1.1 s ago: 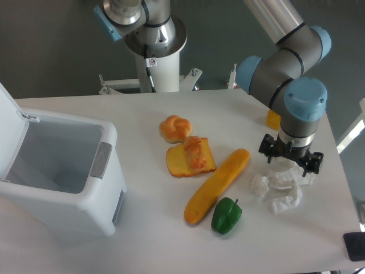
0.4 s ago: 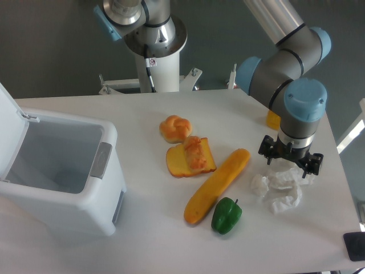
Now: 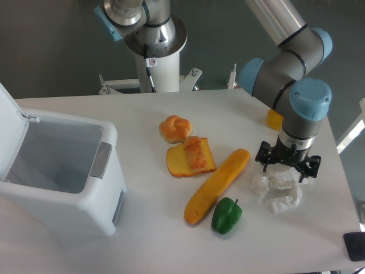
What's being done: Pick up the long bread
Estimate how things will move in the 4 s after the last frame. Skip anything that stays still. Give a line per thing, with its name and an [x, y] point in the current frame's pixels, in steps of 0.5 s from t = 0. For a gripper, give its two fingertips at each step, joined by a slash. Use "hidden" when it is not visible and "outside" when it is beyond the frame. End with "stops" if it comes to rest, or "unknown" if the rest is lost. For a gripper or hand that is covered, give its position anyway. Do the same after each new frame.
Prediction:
long orange bread: [217, 186] [217, 186] [217, 186] [217, 186] [217, 186] [216, 187] [214, 190] [219, 191] [233, 188]
green bell pepper: [226, 216] [226, 216] [226, 216] [226, 216] [226, 216] [226, 216] [226, 216] [229, 219] [236, 225]
gripper: [299, 178]/[267, 167] [280, 189]/[248, 182] [259, 168]/[231, 156] [255, 167]/[229, 154] [247, 164]/[222, 150] [249, 162]/[228, 151] [243, 161]/[234, 156] [252, 162]/[251, 162] [270, 153]/[270, 153]

